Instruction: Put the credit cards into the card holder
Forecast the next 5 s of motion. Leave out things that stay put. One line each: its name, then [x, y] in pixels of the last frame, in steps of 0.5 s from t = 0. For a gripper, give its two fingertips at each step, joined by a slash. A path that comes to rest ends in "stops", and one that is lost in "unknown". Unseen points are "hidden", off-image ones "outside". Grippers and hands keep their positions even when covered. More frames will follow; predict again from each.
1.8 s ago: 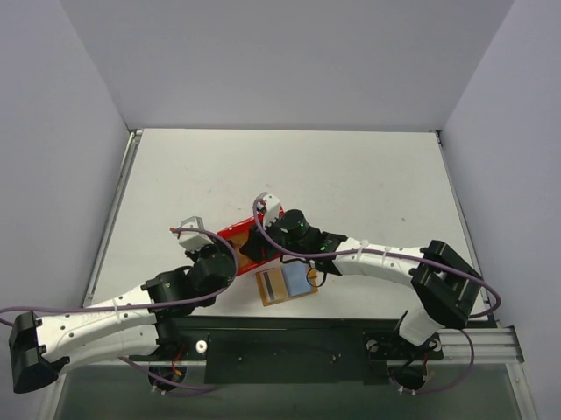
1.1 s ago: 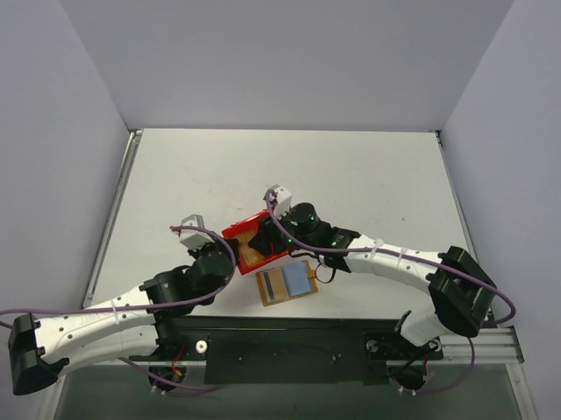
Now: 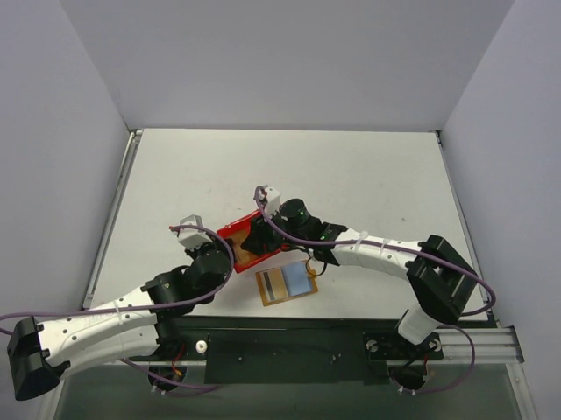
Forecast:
red plastic bin: [254, 240] [259, 240] [265, 242] [268, 246] [266, 240] [268, 234] [271, 231] stops
gold credit card: [245, 248] [249, 248] [253, 248] [254, 249] [253, 245] [256, 241] [261, 239] [263, 239] stops
gold credit card: [241, 241] [245, 241] [250, 242] hidden hidden [255, 234] stops
robot's left gripper: [227, 240]/[231, 239] [229, 239]/[233, 238] [238, 243]/[241, 241] [240, 244]/[244, 243] [240, 243]/[244, 241] [241, 241]/[245, 240] [246, 243]/[249, 242] stops
robot's right gripper: [242, 246]/[247, 242] [244, 245]/[249, 241] [242, 256]/[245, 251] [242, 265]/[245, 260] [243, 260]/[247, 257] [245, 257]/[251, 253] [248, 255]/[253, 251] [250, 253]/[256, 249] [252, 252]/[258, 248] [262, 236]/[269, 233] [259, 238]/[265, 235]

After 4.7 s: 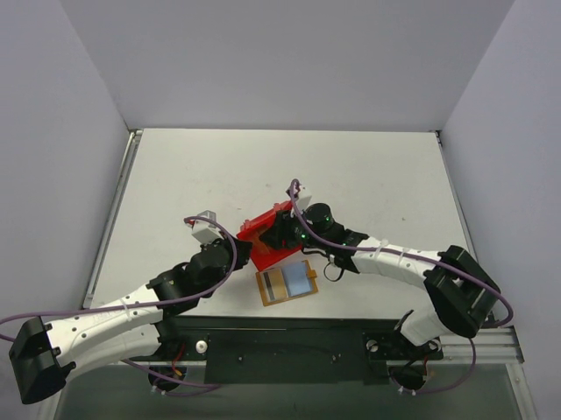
red plastic bin: [272, 234] [273, 235] [273, 236] [275, 236] [278, 237] [279, 236] [280, 235] [284, 231] [283, 227] [276, 226] [275, 233]
gold credit card: [265, 241] [266, 243] [266, 243] [267, 244] [269, 244] [270, 242] [272, 240] [274, 235] [275, 233] hidden [265, 234]
gold credit card: [259, 235] [259, 234] [259, 234] [261, 234] [264, 234] [265, 234] [266, 233] [270, 229] [271, 227] hidden [261, 231]
robot's left gripper: [248, 243]/[251, 242] [248, 243]/[252, 242] [249, 243]/[252, 242] [251, 244]/[254, 242] [252, 244]/[256, 242] [253, 243]/[257, 242] [254, 241]/[257, 239] [257, 234]/[261, 233] [254, 230]/[258, 229] [248, 231]/[253, 231] [248, 238]/[253, 237]
robot's right gripper: [261, 236]/[268, 233] [255, 242]/[260, 239] [255, 242]/[262, 239] [257, 242]/[264, 239] [258, 244]/[265, 240] [260, 246]/[266, 242] [258, 249]/[264, 244] [260, 244]/[266, 240] [259, 239]/[265, 236] [255, 244]/[261, 242] [263, 235]/[270, 233]

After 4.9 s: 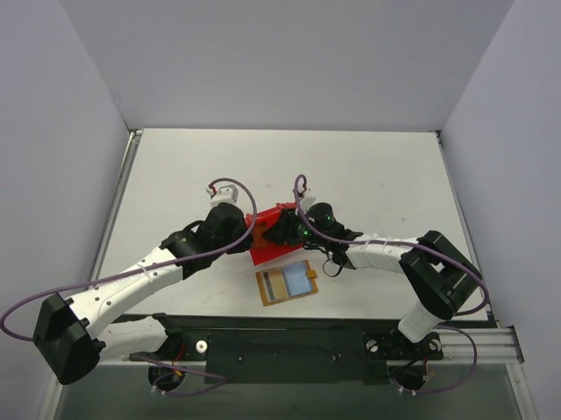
red plastic bin: [274, 233] [276, 233] [277, 233] [279, 231] [269, 221] [255, 215] stops
gold credit card: [265, 234] [266, 234] [267, 235] [270, 236] [274, 233] [285, 224] [296, 216] [298, 215] [293, 217] [289, 219] [317, 252]
gold credit card: [260, 231] [261, 231] [262, 230] [264, 228] [255, 223] [244, 224] [244, 226] [246, 226] [246, 226] [246, 226] hidden
robot's left gripper: [248, 238]/[253, 237] [250, 237]/[255, 236] [249, 238]/[253, 237] [253, 238]/[257, 236] [243, 229]/[247, 228] [223, 223]/[227, 220] [219, 223]/[228, 216] [224, 193]/[233, 187] [255, 205]/[263, 201] [257, 210]/[265, 206] [271, 251]/[274, 251]
robot's right gripper: [263, 235]/[270, 233] [259, 236]/[265, 234] [260, 237]/[263, 236] [258, 239]/[258, 239] [271, 232]/[271, 232] [283, 220]/[283, 220] [295, 220]/[295, 220] [302, 215]/[302, 215] [300, 200]/[300, 200] [288, 217]/[288, 217] [321, 268]/[321, 268]

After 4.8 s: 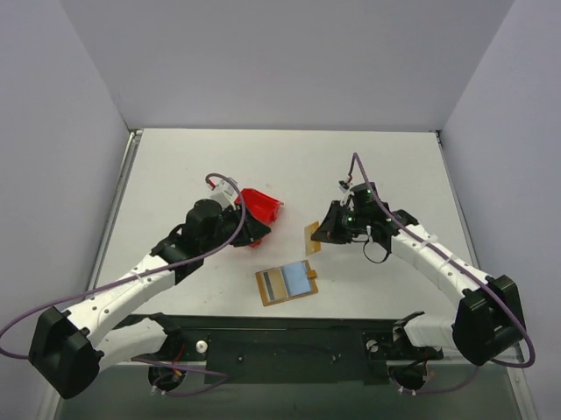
gold credit card: [312, 238] [326, 281] [323, 275] [316, 272] [313, 273] [310, 275] [304, 277] [299, 278] stops
robot's left gripper: [264, 230]/[270, 229] [274, 280]/[274, 280] [282, 280]/[282, 280] [284, 280]/[284, 280] [285, 280]/[285, 280] [285, 280]/[285, 280] [285, 280]/[285, 280] [283, 281]/[283, 281] [284, 268]/[284, 268] [283, 278]/[283, 278] [282, 278]/[282, 278]
robot's right gripper: [312, 238]/[312, 238] [325, 281]/[325, 281] [322, 274]/[322, 274] [316, 271]/[316, 271] [312, 271]/[312, 271] [311, 274]/[311, 274] [304, 277]/[304, 277] [296, 278]/[296, 278] stops

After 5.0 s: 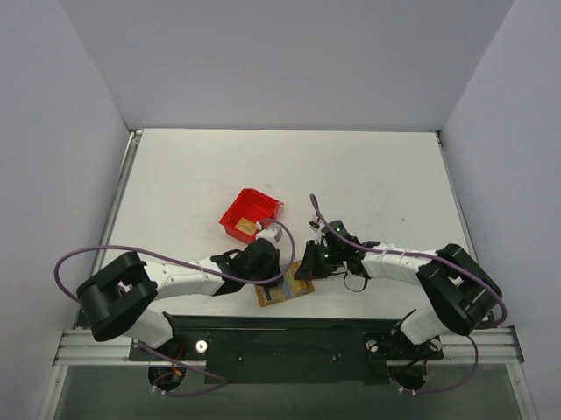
gold credit card: [297, 277] [303, 275] [305, 274] [301, 276] [289, 282] [284, 279] [292, 268] [289, 278] [284, 282] stops
robot's left gripper: [282, 278]/[282, 278] [281, 280]/[281, 280] [281, 280]/[281, 280] [281, 280]/[281, 280] [268, 259]/[268, 259] [250, 268]/[250, 268] [248, 281]/[248, 281] [253, 282]/[253, 282] [255, 282]/[255, 282] stops
robot's right gripper: [295, 278]/[295, 278] [301, 269]/[301, 269] [306, 274]/[306, 274] [296, 277]/[296, 277] [287, 281]/[287, 281] [280, 284]/[280, 284] [292, 265]/[292, 265] [288, 278]/[288, 278] [284, 281]/[284, 281] stops

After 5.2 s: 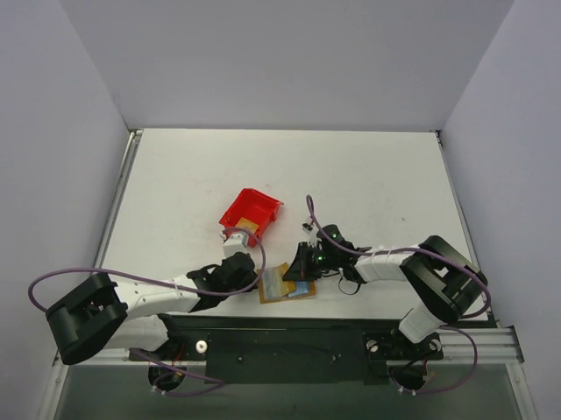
gold credit card: [284, 279] [287, 278] [288, 277] [288, 277] [284, 279] [288, 282] [292, 284] [299, 283] [295, 282] [300, 280] [301, 282]
tan card holder with blue sleeves: [287, 283] [289, 283] [290, 283] [291, 283] [291, 282] [294, 283] [297, 284] [305, 282] [301, 281] [307, 280] [308, 281]
robot's left gripper: [257, 278]/[257, 278] [259, 278]/[259, 278] [260, 277]/[260, 277] [260, 277]/[260, 277] [261, 277]/[261, 277] [262, 277]/[262, 277] [264, 279]/[264, 279] [266, 279]/[266, 279] [267, 279]/[267, 279] [276, 281]/[276, 281] [276, 282]/[276, 282]
robot's right gripper: [284, 278]/[284, 278] [287, 277]/[287, 277] [289, 276]/[289, 276] [290, 276]/[290, 276] [283, 279]/[283, 279] [279, 278]/[284, 279] [286, 284]/[294, 283] [296, 279]/[304, 277] [295, 275]/[306, 272] [310, 265]/[310, 265] [306, 274]/[306, 274]

